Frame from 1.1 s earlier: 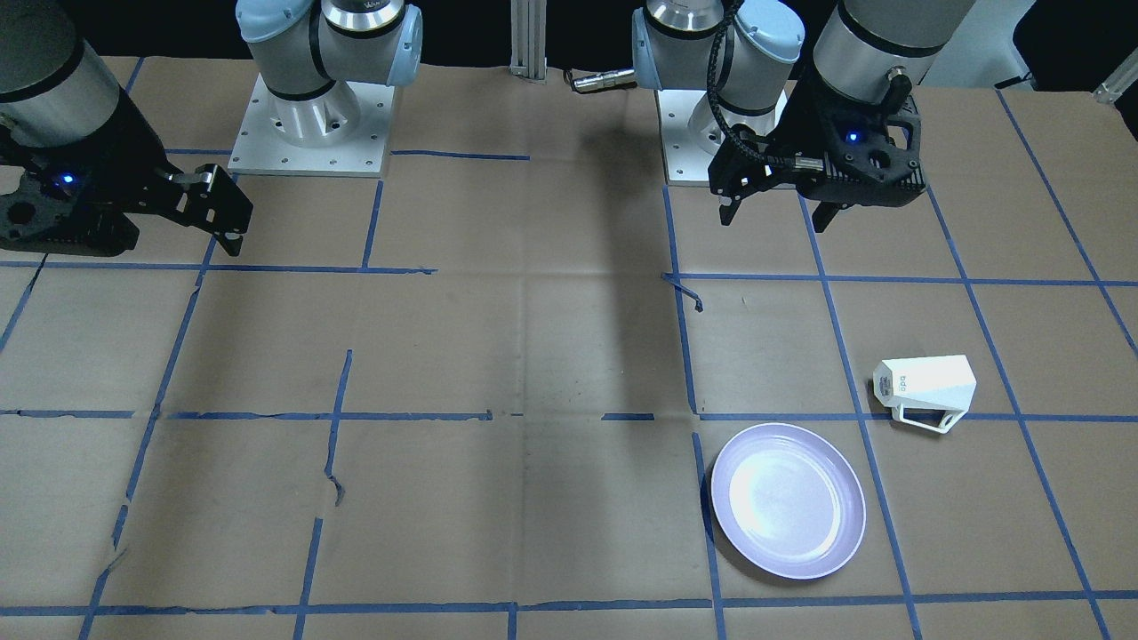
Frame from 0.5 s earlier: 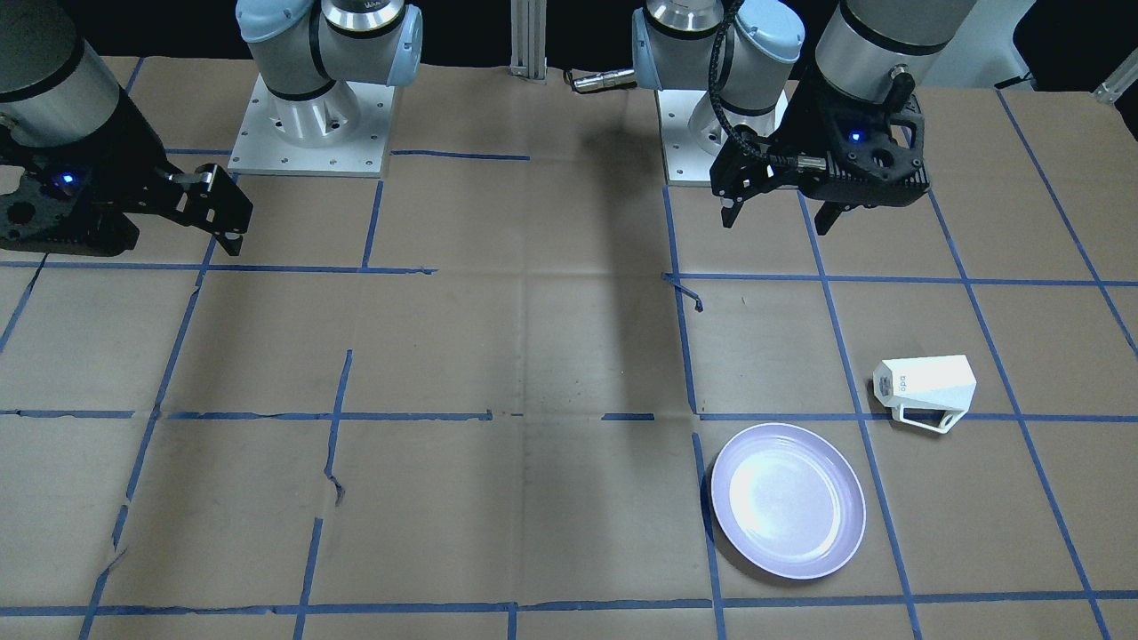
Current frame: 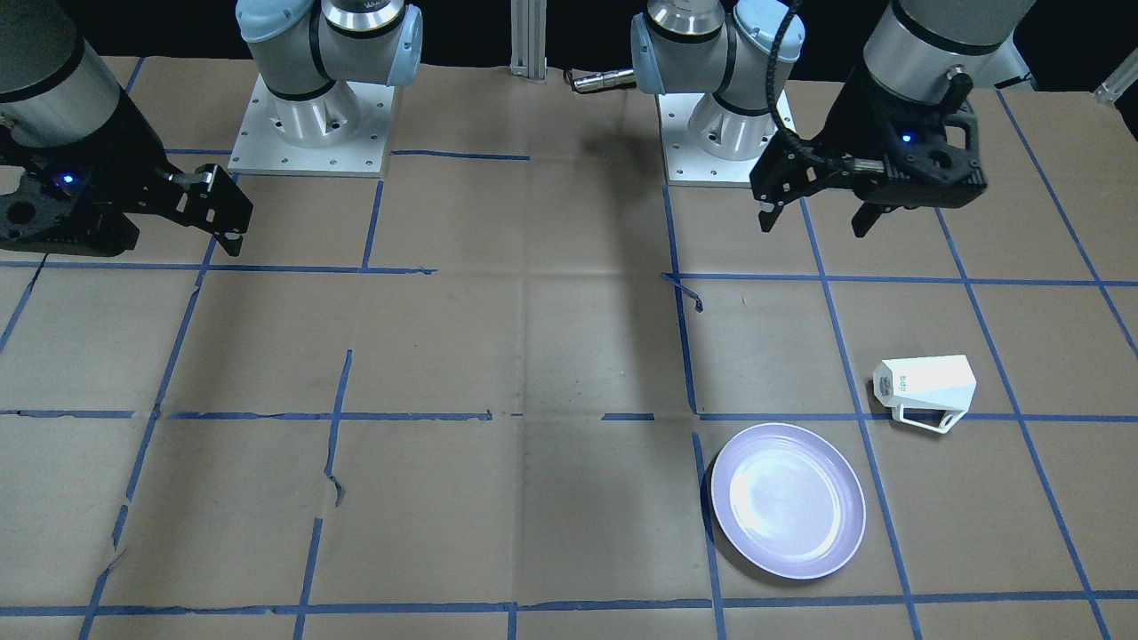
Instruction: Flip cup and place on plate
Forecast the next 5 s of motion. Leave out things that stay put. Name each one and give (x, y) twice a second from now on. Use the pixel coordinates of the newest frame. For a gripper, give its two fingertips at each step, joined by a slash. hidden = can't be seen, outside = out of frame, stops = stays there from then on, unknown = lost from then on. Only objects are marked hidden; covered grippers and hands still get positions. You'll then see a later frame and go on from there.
white faceted cup with handle: (925, 386) (925, 386) (925, 386) (925, 386) (925, 386) (925, 386) (925, 386) (926, 386) (932, 386) (933, 378) (900, 418)
robot's left gripper: (853, 231)/(769, 226) (962, 246)/(886, 247) (1047, 286)/(981, 280) (1072, 333)/(1018, 319) (1048, 371)/(1012, 353) (1006, 382)/(982, 361) (971, 380)/(957, 356) (949, 375)/(941, 358) (947, 366)/(946, 364) (946, 354)/(945, 352) (896, 387)/(893, 385)

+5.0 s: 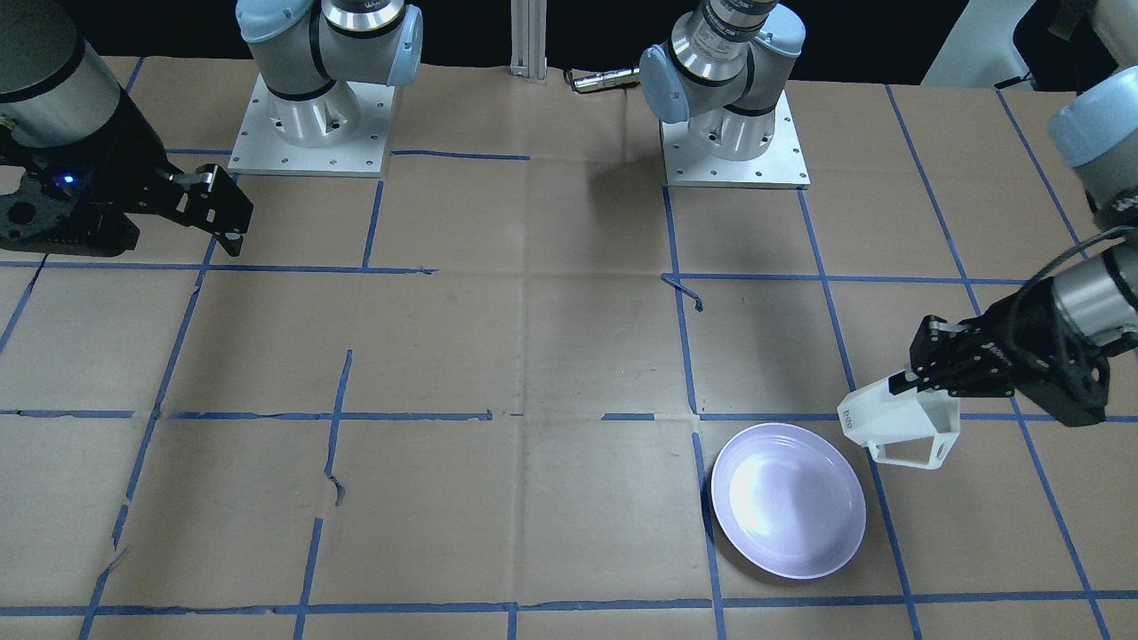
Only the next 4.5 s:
white faceted cup with handle: (900, 418) (860, 442) (820, 466) (786, 486) (786, 481) stops
robot's left gripper: (896, 387)/(893, 385) (831, 446)/(828, 444) (790, 465)/(787, 464) (778, 463)/(769, 457) (815, 464)/(767, 438) (842, 413)/(768, 385) (836, 321)/(752, 301) (800, 261)/(710, 249) (810, 226)/(723, 217) (820, 233)/(735, 226)

